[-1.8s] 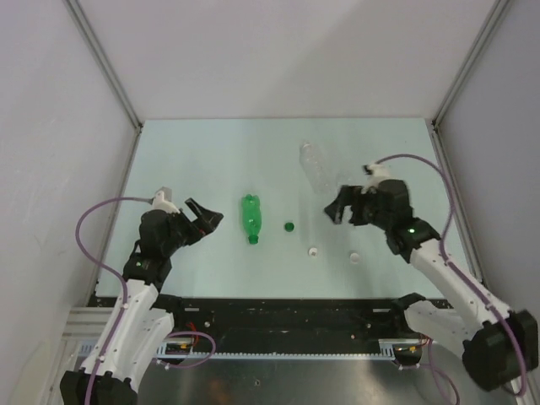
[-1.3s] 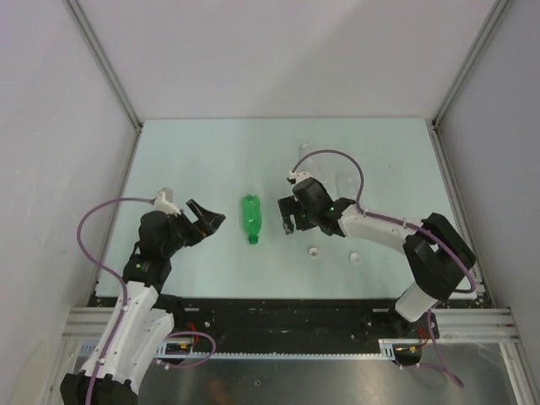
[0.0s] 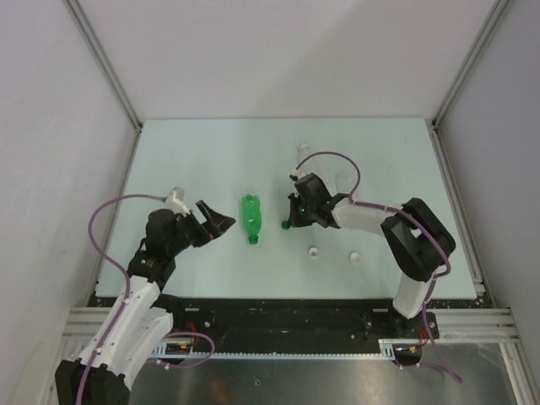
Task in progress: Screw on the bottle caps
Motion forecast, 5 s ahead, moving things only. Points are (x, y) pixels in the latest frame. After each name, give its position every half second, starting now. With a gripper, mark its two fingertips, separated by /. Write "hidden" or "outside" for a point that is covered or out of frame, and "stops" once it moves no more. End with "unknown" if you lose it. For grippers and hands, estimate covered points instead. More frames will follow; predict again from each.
green bottle cap: (286, 224) (313, 171) (307, 185) (300, 193) (298, 193) (298, 194) (291, 197) (277, 198) hidden hidden hidden
robot's left gripper: (216, 229)/(233, 220) (267, 196)/(274, 201) (289, 187)/(287, 200) (299, 191)/(297, 200) (302, 193)/(301, 199) (302, 195)/(301, 199) (299, 197)/(299, 200) (282, 193)/(285, 194) (229, 214)/(236, 212) (201, 226)/(209, 222) (195, 227)/(202, 224)
robot's right gripper: (290, 222)/(290, 222) (316, 167)/(316, 167) (305, 183)/(305, 183) (299, 189)/(299, 189) (299, 189)/(299, 189) (299, 191)/(299, 190) (301, 195)/(304, 185) (308, 194)/(322, 178) (292, 225)/(296, 193) (272, 218)/(249, 201) (270, 220)/(246, 208)

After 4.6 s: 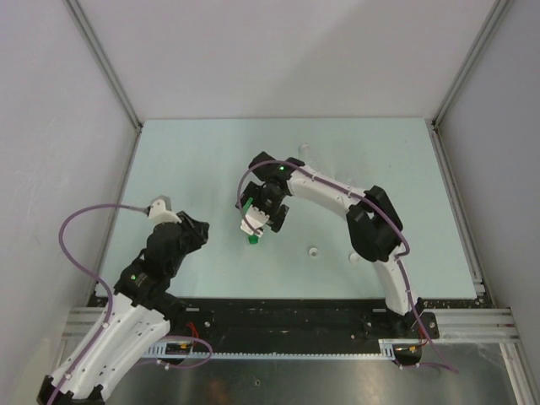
green plastic bottle: (251, 219) hidden hidden hidden hidden (314, 218) (311, 225) (313, 226) stops
green bottle cap: hidden hidden hidden hidden hidden (277, 191) (282, 199) (287, 195) (288, 206) (288, 216) (289, 220)
robot's left gripper: (199, 227)/(206, 224) (195, 228)/(202, 224) (193, 227)/(200, 223) (193, 227)/(200, 223) (203, 203)/(210, 200) (267, 182)/(272, 185) (286, 205)/(286, 213) (293, 190)/(293, 200) (292, 207)/(291, 218) (290, 213)/(288, 224) (292, 217)/(290, 228)
robot's right gripper: (271, 218)/(247, 203) (267, 223)/(244, 211) (267, 219)/(246, 209) (261, 212)/(254, 208) (279, 190)/(280, 180) (318, 211)/(325, 201) (308, 240)/(312, 228) (315, 240)/(320, 228) (316, 232)/(321, 221) (315, 235)/(319, 223) (314, 236)/(318, 223)

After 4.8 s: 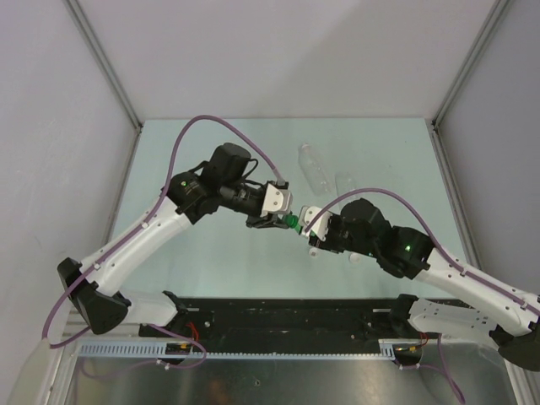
robot's right gripper: (314, 236)/(318, 224) (317, 237)/(320, 224) (307, 231)/(312, 218) (320, 236)/(325, 225) (319, 247)/(323, 235) (310, 245)/(314, 233) (312, 243)/(317, 231) (312, 242)/(316, 229) stops

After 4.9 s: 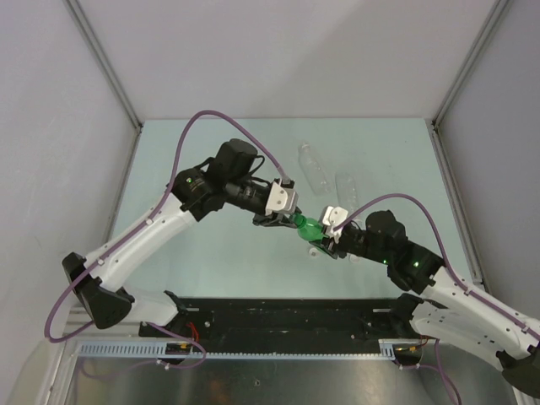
green plastic bottle: (315, 232) (315, 228) (315, 225) (329, 211) (334, 200) (332, 198) (330, 200) (321, 208) (319, 214) (322, 216) (323, 218)
green bottle cap: (296, 219) (270, 228) (244, 238) (222, 219) (230, 213) (238, 222) (243, 228) (245, 229) stops
robot's left gripper: (301, 216)/(298, 227) (301, 212)/(298, 227) (302, 205)/(295, 235) (283, 175)/(296, 202) (201, 194)/(222, 184) (220, 206)/(233, 200) (234, 219)/(244, 215) (228, 235)/(238, 231) (236, 234)/(245, 232) (242, 230)/(246, 228) (245, 228)/(245, 228)
robot's right gripper: (309, 240)/(314, 228) (308, 237)/(312, 226) (305, 231)/(310, 219) (322, 219)/(330, 209) (327, 204)/(337, 198) (325, 201)/(335, 196) (327, 205)/(336, 200) (316, 211)/(324, 205) (313, 215)/(322, 210) (314, 220)/(324, 214) (313, 226)/(333, 216)

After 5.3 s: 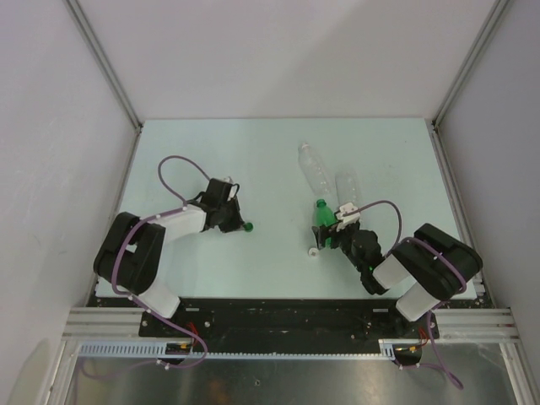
green bottle cap: (248, 226) (255, 220) (281, 201) (288, 203) (292, 206) (293, 212) (297, 214) (300, 216) (309, 210) (322, 199) hidden
robot's left gripper: (245, 228)/(245, 228) (252, 220)/(252, 220) (278, 199)/(278, 199) (285, 201)/(285, 201) (291, 204)/(291, 204) (291, 204)/(291, 204) (297, 209)/(297, 209) (300, 211)/(300, 211) (300, 209)/(300, 211) (281, 179)/(301, 201) (313, 216)/(337, 218)
robot's right gripper: (313, 226)/(335, 215) (316, 208)/(342, 198) (293, 217)/(309, 204) (293, 211)/(305, 207) (297, 206)/(309, 201) (306, 210)/(309, 197) (303, 217)/(298, 208) (300, 215)/(296, 211) (299, 216)/(297, 213) (327, 193)/(330, 193) (359, 202)/(367, 203)

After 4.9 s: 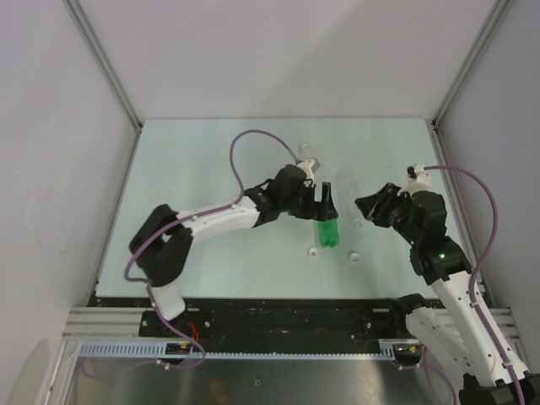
green plastic bottle: (327, 224) (327, 224) (325, 222) (314, 216) (308, 204) (301, 225) (296, 239) stops
robot's left gripper: (313, 212)/(336, 215) (317, 224)/(341, 226) (319, 223)/(336, 224) (301, 212)/(318, 219) (297, 200)/(305, 221) (300, 222)/(298, 245) (299, 228)/(295, 252) (299, 232)/(296, 255) (300, 234)/(296, 256) (305, 229)/(301, 251) (304, 230)/(302, 252)
robot's right gripper: (358, 200)/(365, 202) (368, 204)/(376, 206) (370, 206)/(379, 208) (367, 207)/(375, 209) (348, 205)/(355, 203) (320, 220)/(325, 213) (319, 228)/(324, 220) (317, 231)/(322, 223) (318, 233)/(323, 225) (316, 223)/(321, 214) (308, 222)/(313, 213)

